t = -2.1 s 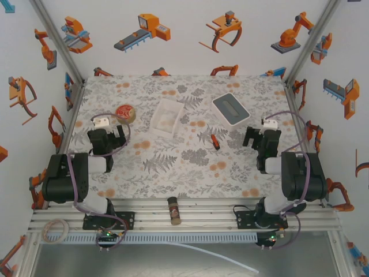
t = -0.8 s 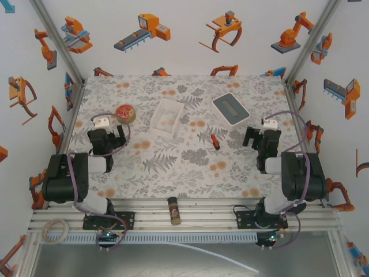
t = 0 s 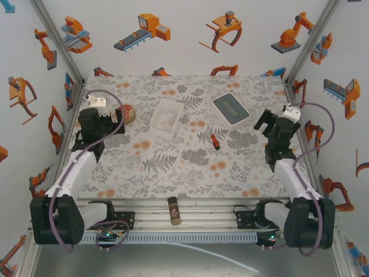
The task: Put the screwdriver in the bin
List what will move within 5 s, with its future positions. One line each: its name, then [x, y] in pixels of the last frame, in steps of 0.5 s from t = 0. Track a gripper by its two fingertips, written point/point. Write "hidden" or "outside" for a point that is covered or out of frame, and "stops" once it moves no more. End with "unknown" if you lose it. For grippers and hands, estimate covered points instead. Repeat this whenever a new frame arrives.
orange and black screwdriver: [214, 139] [214, 139] [214, 139] [214, 139] [214, 139] [212, 137] [207, 127] [202, 117] [191, 111] [168, 112] [167, 113]
left gripper: [118, 110]/[106, 113] [123, 119]/[109, 120] [128, 126]/[115, 125] [127, 127]/[114, 126] [127, 129]/[115, 129] [127, 129]/[115, 129] [127, 129]/[114, 128] stops
right gripper: [255, 128]/[265, 135] [238, 139]/[250, 144] [221, 149]/[231, 149] [214, 144]/[223, 143] [213, 144]/[221, 143] [211, 140]/[217, 139] [206, 131]/[212, 130] [201, 122]/[206, 121] [190, 116]/[196, 115] [166, 118]/[172, 117] [165, 118]/[171, 117]

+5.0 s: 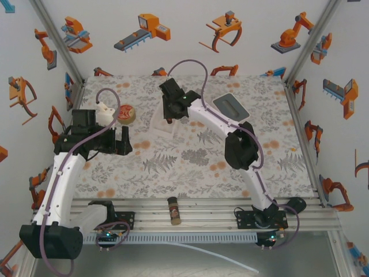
orange and black screwdriver: [167, 113] [167, 115] [166, 117] [165, 120] [165, 122] [165, 123] [166, 123] stops
left gripper: [125, 127]/[112, 128] [125, 126]/[112, 127] [124, 126]/[112, 127] [124, 126]/[112, 127] [125, 126]/[112, 127] [125, 126]/[112, 127] [125, 126]/[112, 127] [125, 126]/[112, 127] [125, 126]/[112, 127] [121, 124]/[109, 126] [116, 122]/[105, 124]
right gripper: [165, 118]/[171, 117] [165, 119]/[171, 119] [164, 121]/[170, 121] [164, 124]/[170, 124] [164, 126]/[170, 125] [164, 127]/[170, 127] [163, 128]/[171, 127] [161, 126]/[172, 125] [160, 122]/[171, 121] [188, 129]/[200, 129] [225, 139]/[236, 141]

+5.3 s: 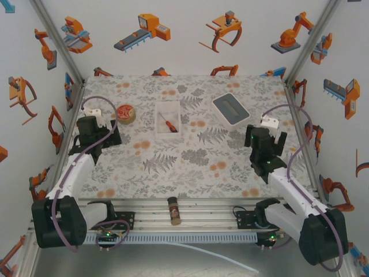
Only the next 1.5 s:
left gripper: [114, 121]/[102, 123] [116, 123]/[105, 125] [119, 125]/[108, 127] [121, 126]/[110, 129]

